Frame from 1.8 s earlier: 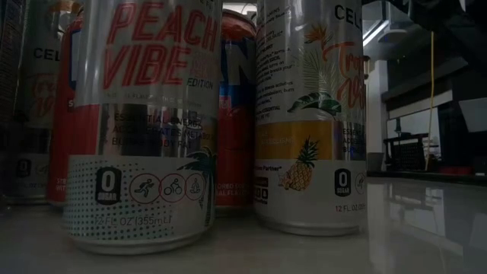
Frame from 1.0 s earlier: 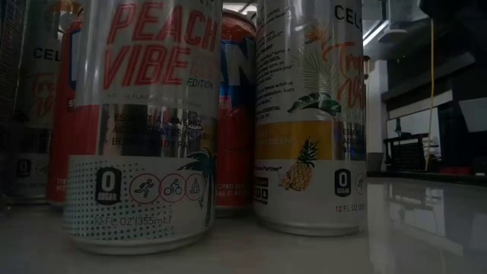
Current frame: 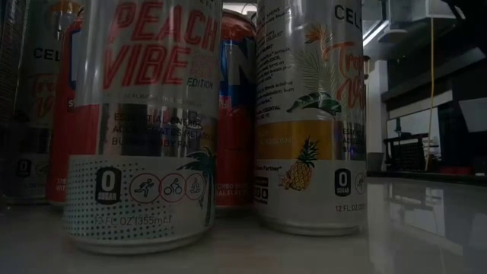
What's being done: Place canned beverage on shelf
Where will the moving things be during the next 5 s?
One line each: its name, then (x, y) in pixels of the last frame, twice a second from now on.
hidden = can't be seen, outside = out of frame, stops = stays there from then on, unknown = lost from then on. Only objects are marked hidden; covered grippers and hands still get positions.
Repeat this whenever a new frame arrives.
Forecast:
white Celsius Tropical Vibe can: (47, 97) (47, 97) (47, 97) (47, 97) (47, 97) (47, 97) (47, 97) (51, 99) (52, 100) (49, 99) (65, 42)

